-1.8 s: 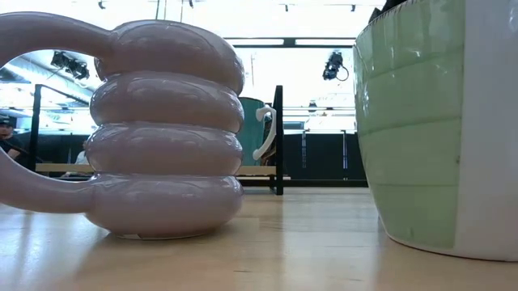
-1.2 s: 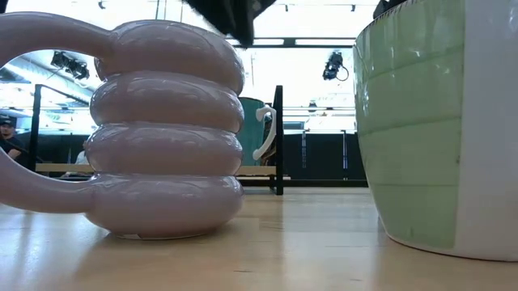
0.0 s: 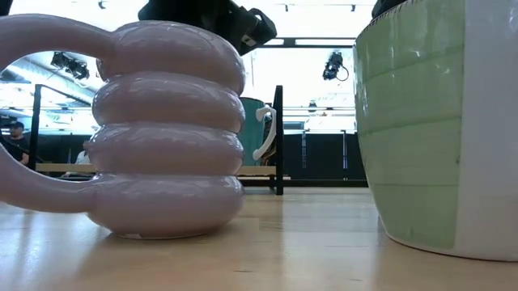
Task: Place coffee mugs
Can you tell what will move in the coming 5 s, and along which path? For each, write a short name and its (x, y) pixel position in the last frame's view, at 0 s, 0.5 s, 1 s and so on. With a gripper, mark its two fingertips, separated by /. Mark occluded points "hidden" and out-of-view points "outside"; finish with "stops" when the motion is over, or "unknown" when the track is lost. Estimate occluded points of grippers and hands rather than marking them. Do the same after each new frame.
pink ribbed bubble mug: (151, 128) (134, 118) (136, 65) (160, 31) (156, 49) (148, 73) (159, 103) (163, 107) (159, 111) (155, 127) (153, 136)
left gripper: (204, 89)/(219, 94) (185, 86)/(198, 91) (180, 24)/(191, 30) (167, 0)/(173, 2) (148, 27)/(154, 28) (138, 58)/(143, 59) (152, 89)/(158, 90) (155, 92)/(160, 93) (150, 95)/(156, 96) (147, 113)/(153, 114) (145, 122)/(151, 123)

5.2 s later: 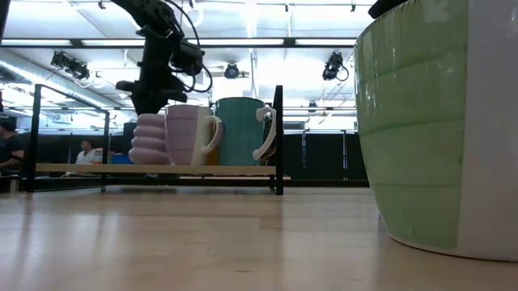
left gripper: (144, 125)/(150, 126) (145, 126)/(156, 127) (146, 127)/(162, 129) (154, 120)/(167, 120) (158, 116)/(170, 116) outside outside outside outside outside outside

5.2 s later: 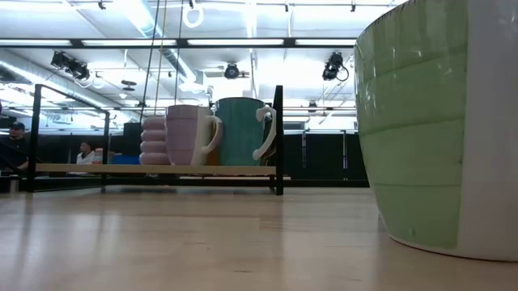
blue and white floral mug: hidden hidden hidden hidden hidden (308, 40) (287, 92) (293, 126) (297, 142) (298, 149) (301, 152)
left gripper: outside outside outside (124, 45)/(129, 46) (125, 53)/(131, 54) (127, 62)/(132, 64) stops
right gripper: outside outside outside outside outside (325, 31)/(322, 26) (308, 78)/(305, 72) (317, 111)/(312, 107) (323, 127)/(317, 124) (321, 133)/(314, 129) (321, 129)/(305, 124)

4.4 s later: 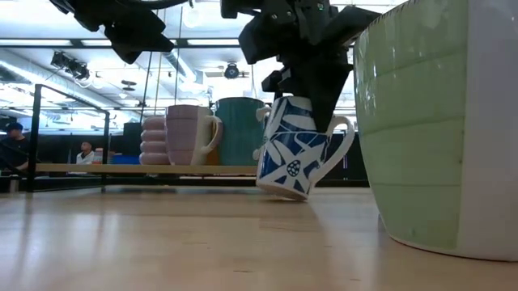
left gripper: (127, 62)/(132, 64) (127, 62)/(132, 64) (127, 62)/(132, 64) (127, 62)/(132, 64) (127, 62)/(132, 64) (128, 60)/(133, 61) (136, 48)/(142, 49) outside outside (317, 83)/(269, 82) (310, 118)/(281, 119)
right gripper: (321, 133)/(316, 129) (321, 129)/(307, 125) (321, 126)/(300, 122) (318, 110)/(297, 110) (308, 42)/(297, 48) (322, 10)/(318, 7) (349, 28)/(345, 24) outside outside outside outside

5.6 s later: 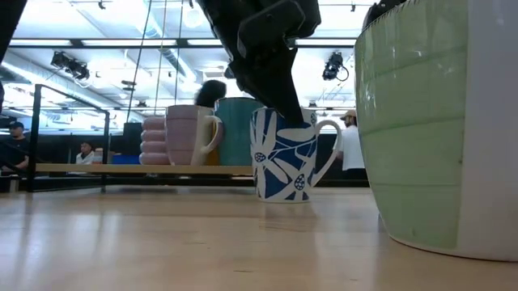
blue and white floral mug: (289, 154) (287, 144) (282, 103) (240, 44) (186, 36) (133, 28) (111, 23) (108, 60) (97, 101) (92, 125) (94, 132)
left gripper: (299, 124)/(291, 123) (298, 113)/(291, 112) (288, 66)/(281, 65) (236, 8)/(229, 8) outside outside outside (91, 50)/(96, 50) (80, 81)/(85, 81) (73, 105)/(79, 105) (78, 114)/(85, 113)

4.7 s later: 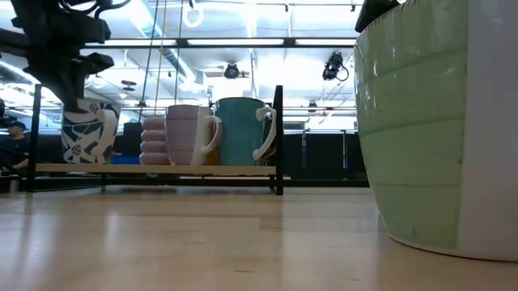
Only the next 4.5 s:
left gripper: (72, 112)/(79, 112) (81, 114)/(87, 113) (86, 112)/(92, 111) (89, 112)/(97, 107) (97, 102)/(106, 99) outside outside (127, 73)/(131, 72) (105, 92)/(111, 90) (96, 108)/(104, 106)

